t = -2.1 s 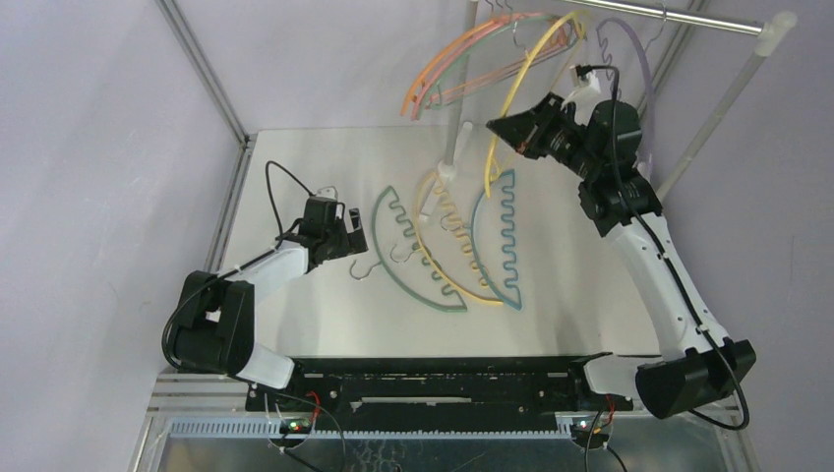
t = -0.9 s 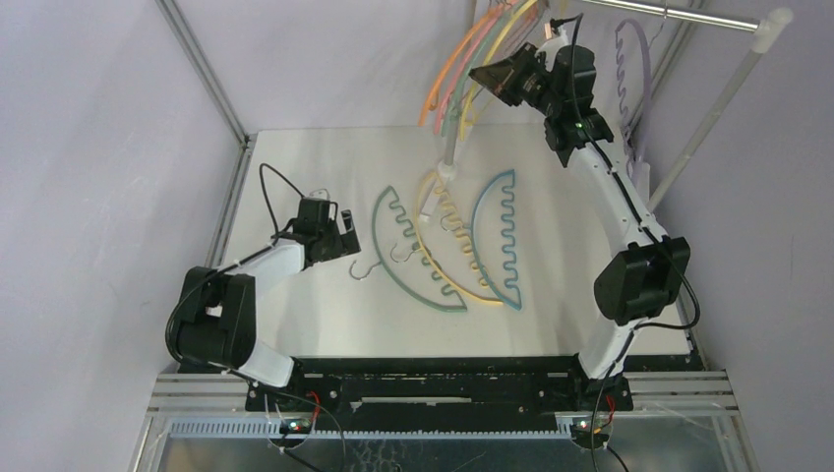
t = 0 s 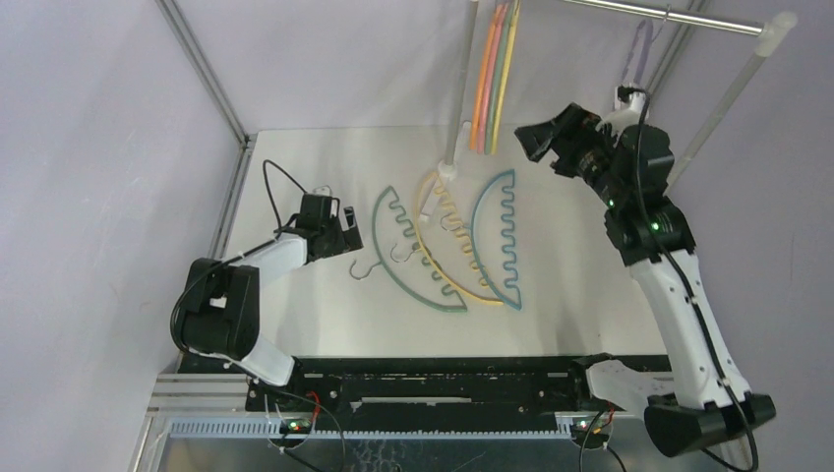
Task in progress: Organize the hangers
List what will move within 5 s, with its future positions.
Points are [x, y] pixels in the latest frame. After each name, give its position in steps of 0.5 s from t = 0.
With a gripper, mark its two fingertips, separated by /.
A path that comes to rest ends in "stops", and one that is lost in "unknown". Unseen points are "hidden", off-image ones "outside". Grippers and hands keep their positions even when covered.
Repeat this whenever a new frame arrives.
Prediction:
yellow hanger: [506, 70] [516, 76] [523, 76] [525, 74] [526, 75] [524, 76] [524, 76] [521, 76] [517, 76] stops
blue hanger: [494, 239] [494, 239] [494, 239] [496, 237] [495, 244] [502, 254] [516, 261] [505, 262] [494, 263] [486, 262] [513, 250]
robot's right gripper: [518, 130]/[549, 140] [480, 261]/[513, 252] [475, 272]/[489, 269] [480, 266]/[482, 266] [474, 267]/[474, 267] [495, 267]/[495, 267] [503, 267]/[503, 267] [475, 292]/[475, 292] [467, 290]/[471, 289] [466, 284]/[466, 284] [493, 260]/[493, 260]

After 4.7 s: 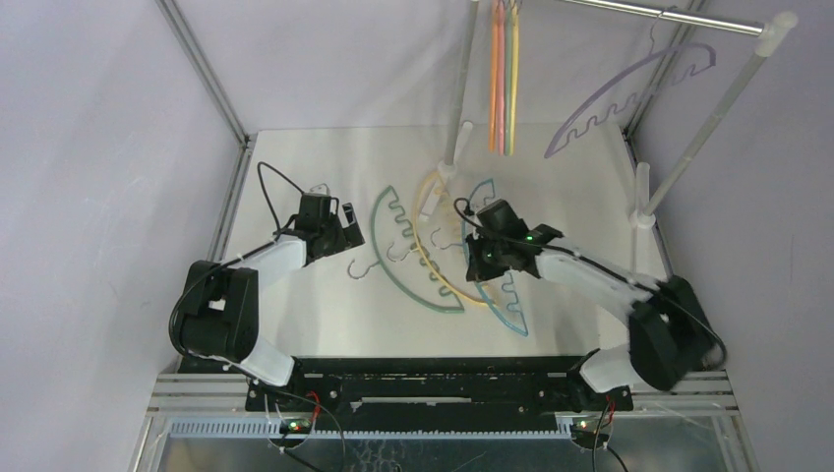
yellow hanger: [513, 76] [512, 76] [511, 76] [511, 76] [509, 74] [509, 74] [509, 74] [509, 71] [501, 65] stops
blue hanger: [487, 257] [529, 245] [516, 234] [512, 214] [522, 174] [530, 123] [538, 76] [531, 68] [516, 62] stops
robot's right gripper: [470, 277]/[470, 277] [505, 264]/[505, 264] [497, 242]/[497, 242] [495, 218]/[495, 218] [502, 173]/[502, 173] [508, 105]/[508, 105] [526, 66]/[526, 66] [523, 56]/[523, 56] [498, 58]/[498, 58] [492, 64]/[498, 74] [504, 85]/[521, 100]

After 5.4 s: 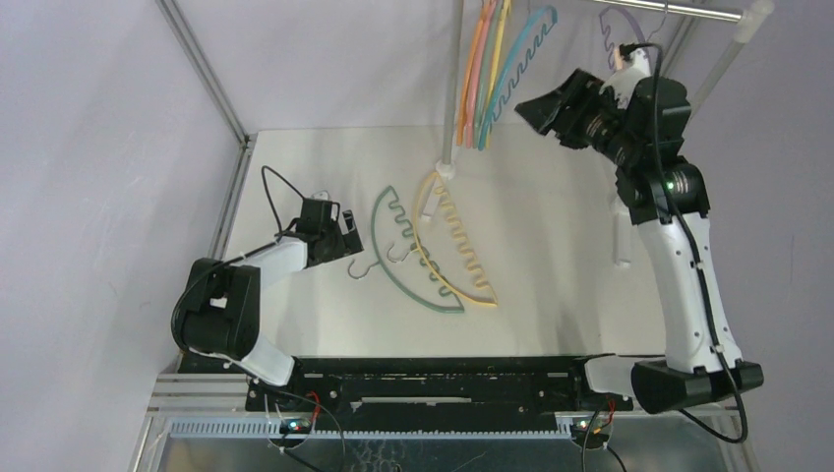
pale yellow hanger: [446, 244] [446, 244] [446, 244] [446, 244] [446, 245] [435, 221] [453, 207] [487, 186] [522, 152] [567, 132] [569, 117]
robot's left gripper: [328, 256]/[359, 247] [331, 249]/[362, 239] [331, 249]/[362, 239] [332, 248]/[363, 238] [333, 247]/[363, 237] [332, 247]/[363, 236] [333, 247]/[363, 236] [333, 247]/[364, 236] [336, 242]/[367, 232] [340, 242]/[370, 232] [344, 234]/[374, 224]
robot's right gripper: [517, 108]/[541, 116] [456, 268]/[477, 254] [435, 280]/[447, 270] [436, 284]/[444, 278] [442, 281]/[442, 281] [433, 255]/[433, 255] [459, 234]/[459, 234] [491, 242]/[491, 242] [529, 193]/[529, 193] [557, 172]/[557, 172] [553, 134]/[553, 134]

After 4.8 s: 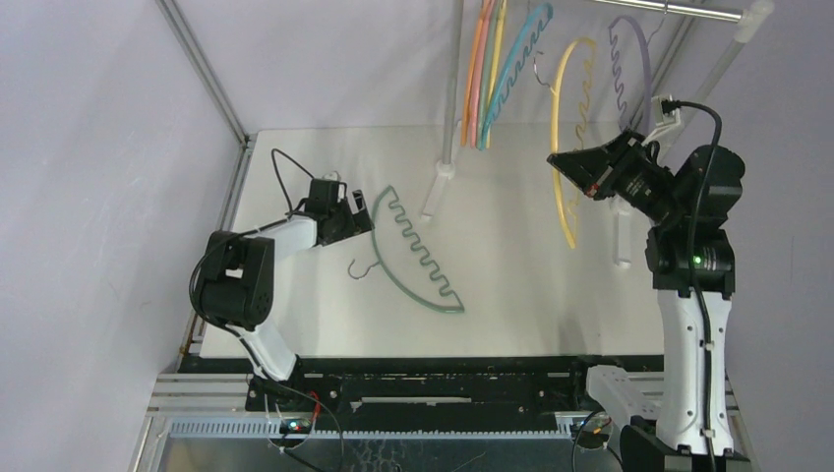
pale yellow hanger: [569, 134] [567, 84] [563, 73] [558, 67] [534, 60] stops
robot's left gripper: [343, 236]/[373, 226] [344, 233]/[373, 223] [341, 233]/[370, 222] [340, 232]/[369, 221] [339, 232]/[369, 221] [339, 232]/[368, 221] [338, 232]/[368, 221] [321, 233]/[348, 216] stops
robot's right gripper: [554, 155]/[554, 155] [551, 98]/[551, 98] [568, 67]/[568, 67] [534, 78]/[534, 78] [509, 81]/[512, 84] [534, 107]/[554, 119] [458, 197]/[480, 181] [414, 280]/[430, 262] [400, 300]/[413, 284] [398, 289]/[408, 278] [399, 284]/[399, 284]

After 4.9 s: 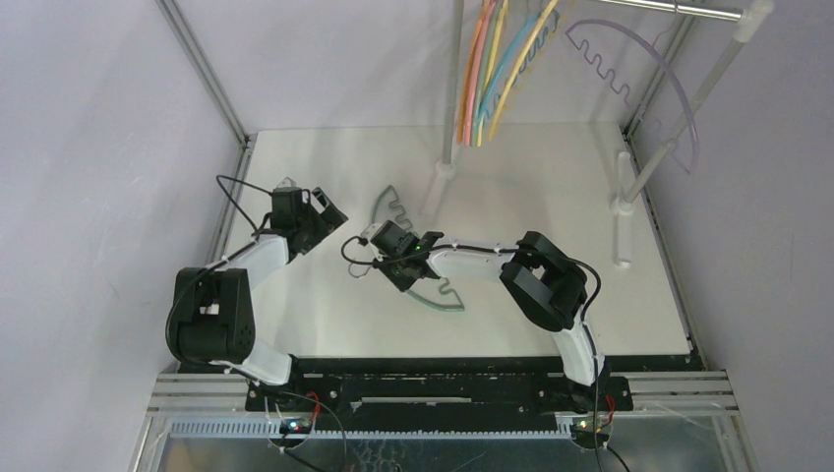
green hanger: [408, 256] [410, 250] [414, 244] [402, 255] [401, 253] [404, 246] [405, 243] [404, 236] [413, 237] [433, 234] [449, 202]
robot's left gripper: [321, 238]/[345, 218] [318, 232]/[342, 212] [320, 233]/[344, 213] [340, 220]/[361, 200] [354, 226]/[373, 207] [383, 224]/[389, 218] [386, 217]/[388, 215] [387, 205]/[389, 203] [382, 204]/[399, 186] [355, 186]/[373, 168] [347, 203]/[368, 184]
robot's right gripper: [399, 285]/[400, 284] [405, 277]/[405, 277] [402, 261]/[402, 261] [393, 272]/[393, 272] [392, 270]/[392, 270] [393, 266]/[393, 266] [394, 264]/[408, 256] [384, 273]/[397, 264] [401, 270]/[401, 270] [417, 276]/[417, 276] [447, 257]/[447, 257]

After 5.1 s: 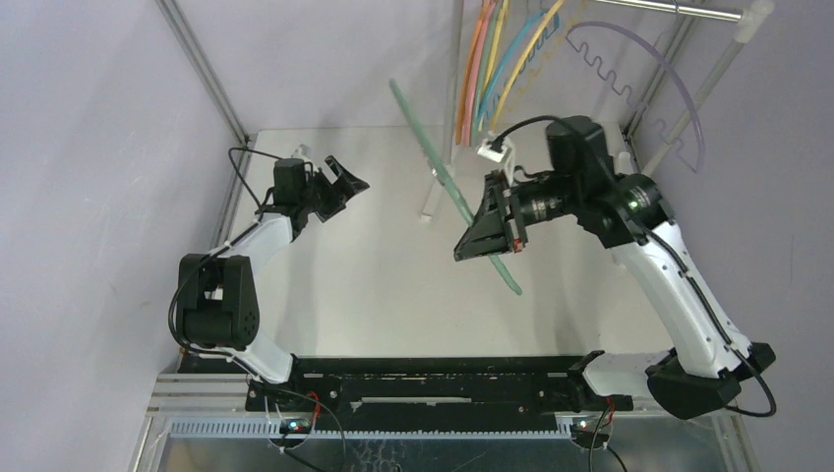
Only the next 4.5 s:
green hanger: [453, 189] [551, 150] [577, 134] [578, 113] [566, 110] [550, 117] [558, 89] [559, 76] [566, 68] [568, 71]
robot's left gripper: [346, 204]/[367, 185] [353, 207]/[375, 190] [357, 212]/[379, 194] [359, 213]/[380, 195] [359, 215]/[381, 197] [359, 215]/[381, 197] stops
robot's right gripper: [455, 249]/[455, 249] [520, 202]/[520, 202] [534, 158]/[534, 158] [535, 126]/[535, 126] [523, 131]/[523, 131] [515, 145]/[515, 145] [520, 96]/[520, 96] [528, 79]/[528, 79] [540, 61]/[540, 61] [537, 64]/[550, 84]

